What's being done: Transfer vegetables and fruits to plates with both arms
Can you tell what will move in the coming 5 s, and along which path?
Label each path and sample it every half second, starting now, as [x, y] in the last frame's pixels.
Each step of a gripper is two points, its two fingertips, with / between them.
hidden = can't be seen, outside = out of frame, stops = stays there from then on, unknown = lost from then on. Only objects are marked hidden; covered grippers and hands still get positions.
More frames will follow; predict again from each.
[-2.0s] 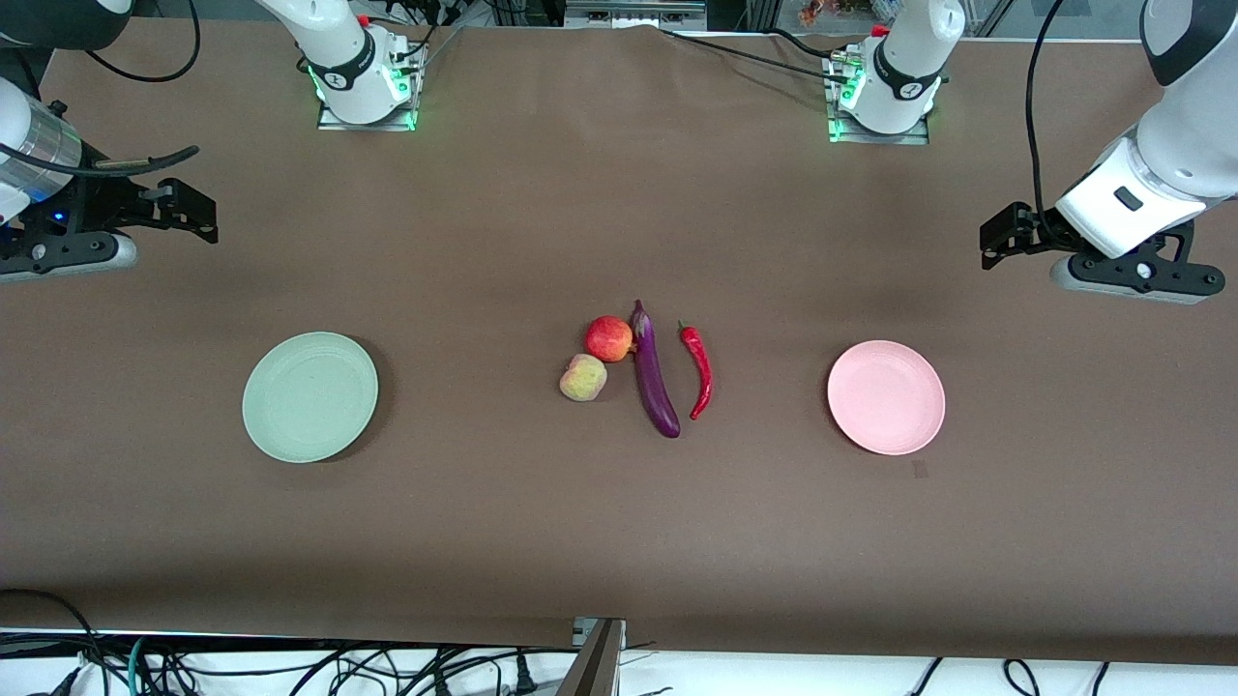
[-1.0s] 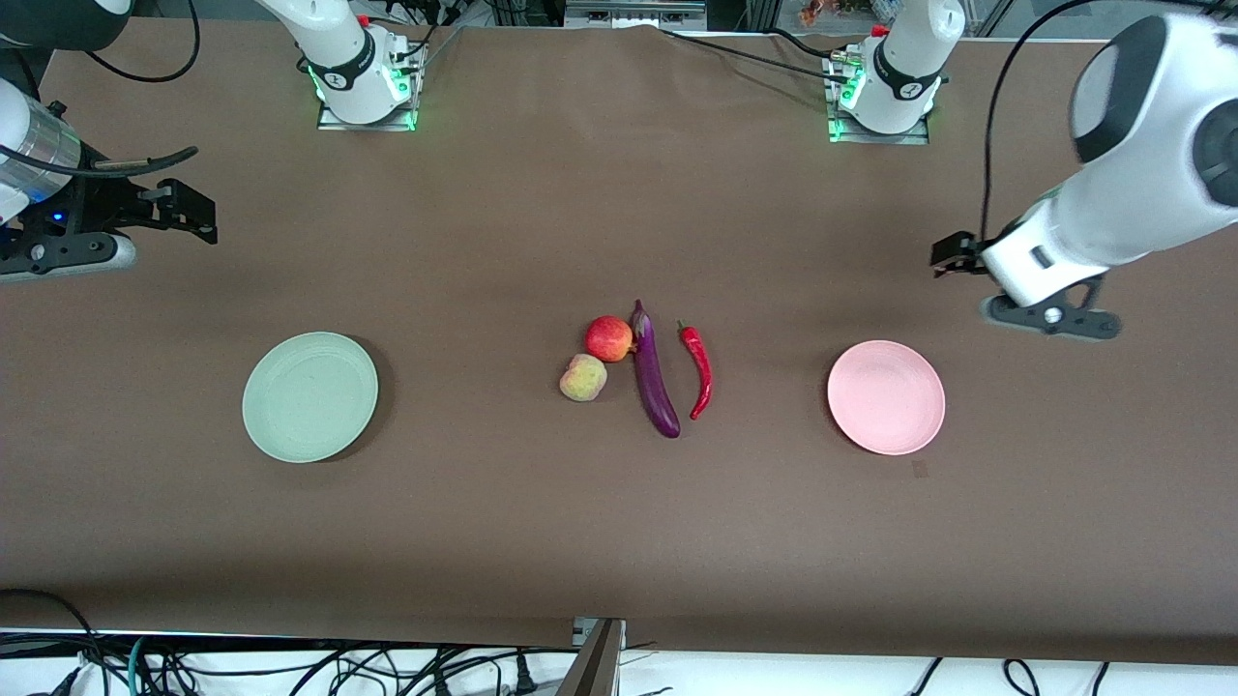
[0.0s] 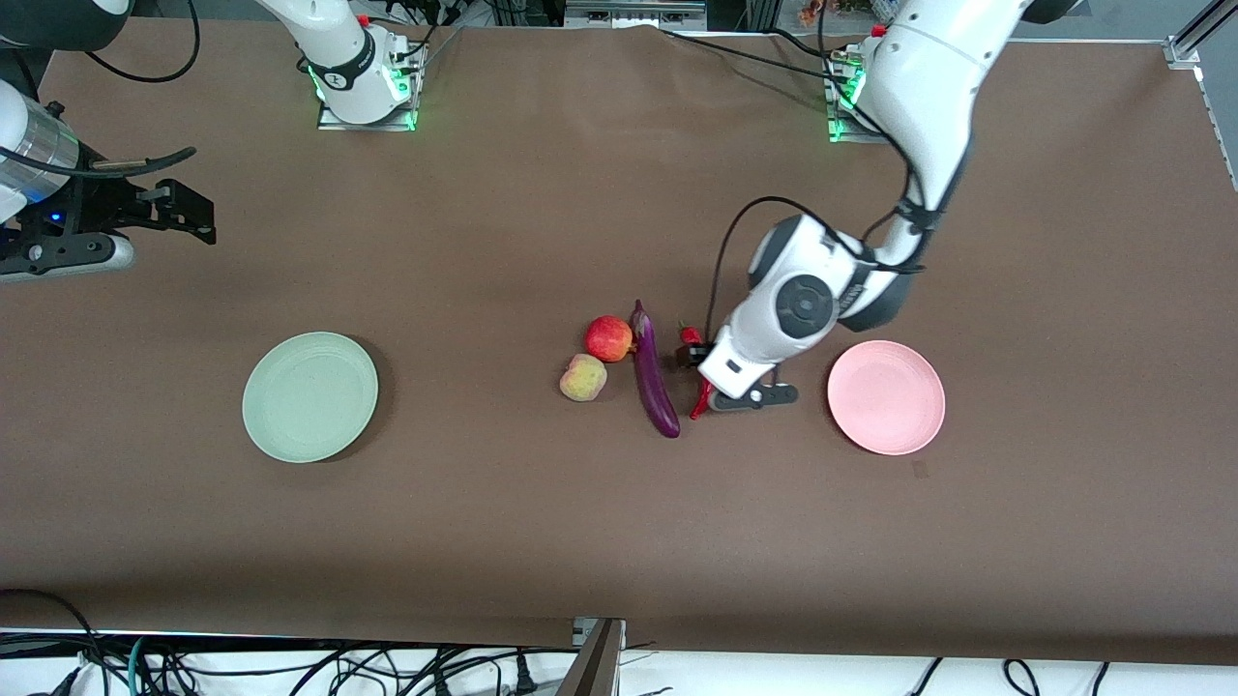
red chili pepper: [698, 369] [698, 369] [697, 369] [738, 374] [835, 386] [932, 398] [927, 398] [910, 404] stops
robot's left gripper: [688, 362]/[738, 358] [667, 363]/[716, 358] [681, 361]/[712, 358] [708, 356]/[717, 355] [840, 366]/[850, 364] [945, 390]/[957, 392] [925, 391]/[935, 393] [908, 387]/[949, 395] [888, 384]/[941, 395] [883, 384]/[936, 395] [832, 375]/[885, 392]
robot's right gripper: [129, 248]/[209, 239] [129, 248]/[209, 239] [129, 248]/[209, 239] [129, 248]/[209, 239] [128, 248]/[208, 239] [134, 250]/[213, 240] [172, 279]/[245, 269] [238, 294]/[307, 285] [430, 310]/[492, 315] [540, 309]/[594, 322] [568, 319]/[618, 332]

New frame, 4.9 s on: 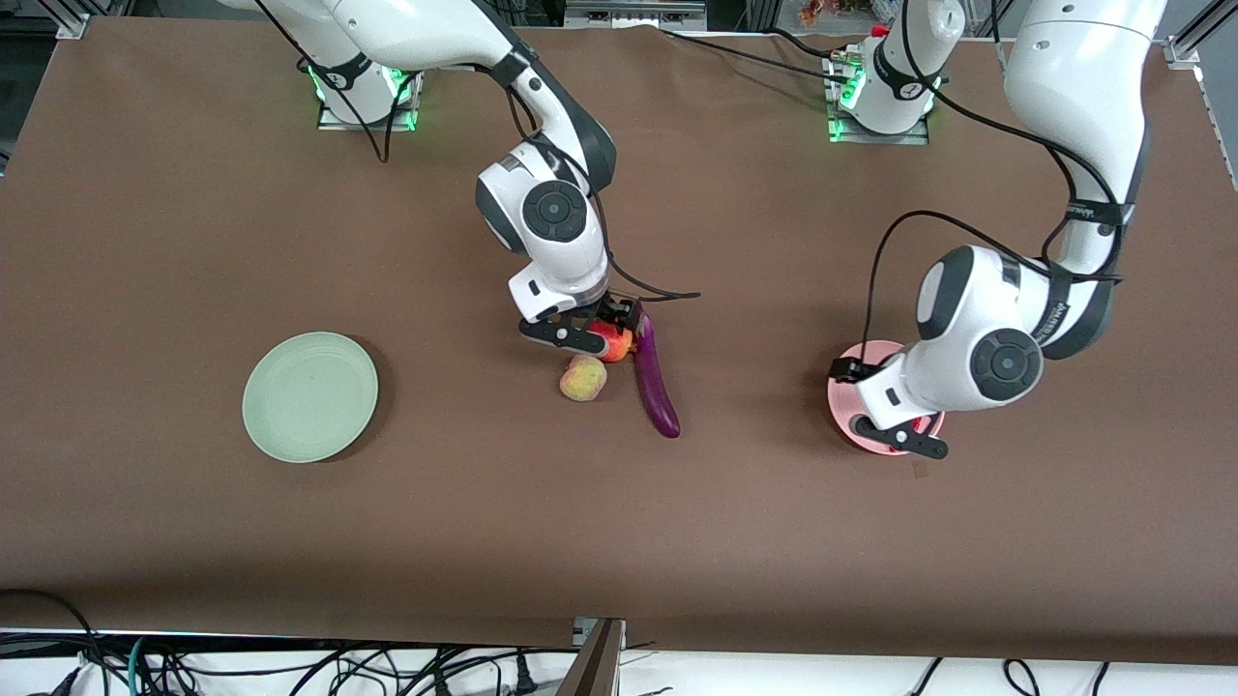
red pomegranate: [609, 338] [609, 338] [609, 338] [609, 338] [602, 344] [544, 358] [440, 379] [339, 391] [283, 396] stops
purple eggplant: [652, 373] [652, 373] [652, 373] [652, 373] [652, 373] [652, 373] [652, 373] [656, 373] [706, 372] [832, 379] [890, 384]
robot's left gripper: [840, 377]/[893, 394] [768, 361]/[818, 367] [724, 371]/[767, 369] [671, 372]/[714, 370] [651, 379]/[691, 373] [644, 378]/[684, 372] [628, 381]/[667, 376] [638, 384]/[655, 382] [671, 382]/[688, 380] [831, 386]/[851, 387] [873, 385]/[892, 390]
robot's right gripper: [567, 317]/[617, 330] [575, 329]/[624, 341] [581, 328]/[629, 340] [585, 336]/[629, 347] [583, 344]/[625, 353] [533, 342]/[580, 349] [411, 380]/[461, 378] [304, 392]/[353, 384] [255, 400]/[301, 393] [259, 406]/[303, 399] [250, 416]/[302, 407]

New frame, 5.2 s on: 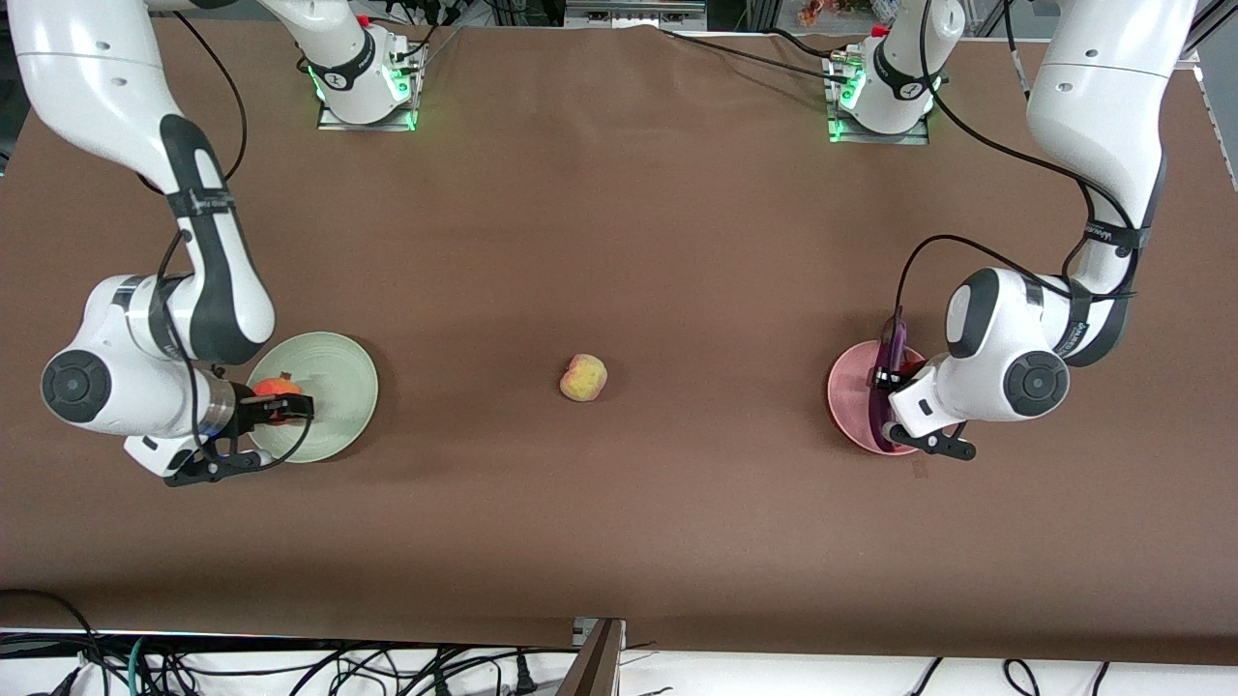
robot's left gripper: [873, 383]/[903, 391] [866, 381]/[917, 395] [940, 376]/[1002, 392] [1042, 296]/[1128, 311] [1011, 263]/[1092, 279] [1007, 252]/[1087, 265] stops
robot's right gripper: [252, 425]/[306, 414] [379, 402]/[436, 400] [518, 369]/[571, 380] [557, 371]/[608, 382] [549, 378]/[601, 387] [561, 377]/[611, 383] stops

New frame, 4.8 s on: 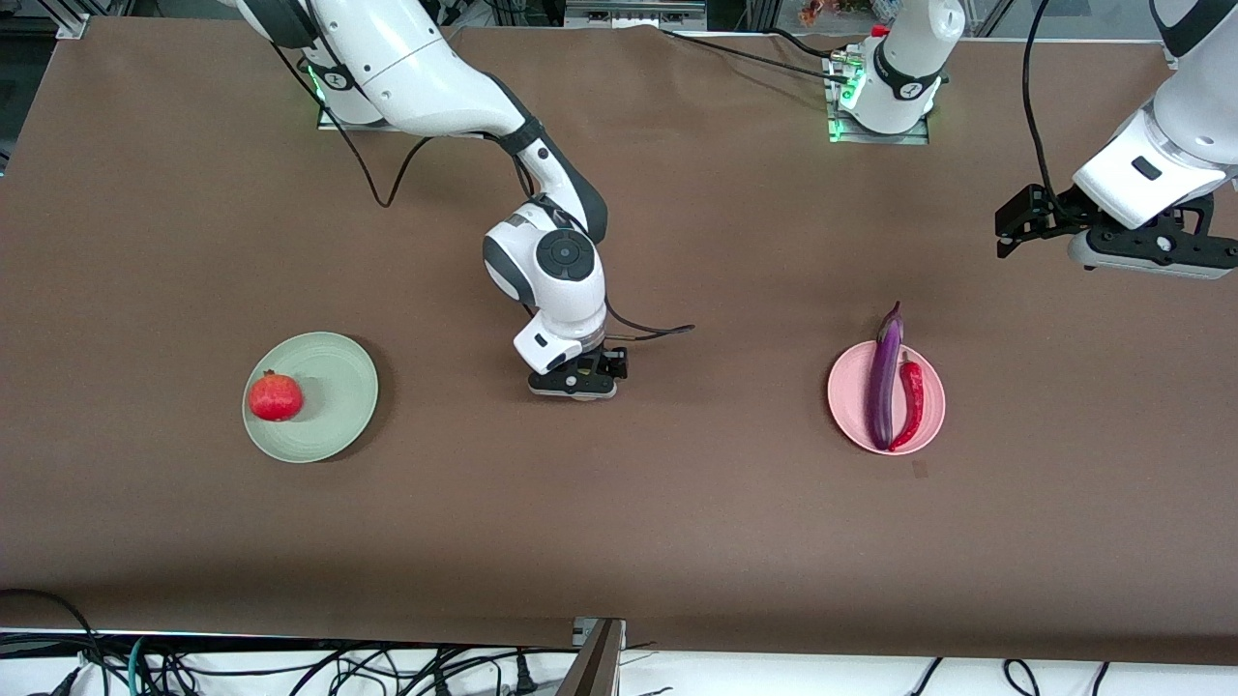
yellow-green peach: [582, 377] [569, 387] [465, 410] [344, 412] [326, 398] [331, 394] [337, 389] stops
robot's right gripper: [559, 381]/[607, 384] [545, 393]/[587, 398] [440, 410]/[487, 410] [321, 417]/[368, 412] [294, 402]/[338, 397] [308, 400]/[351, 396] [313, 403]/[356, 398] [276, 419]/[332, 413] [201, 375]/[267, 369] [156, 289]/[229, 282] [114, 234]/[193, 230]

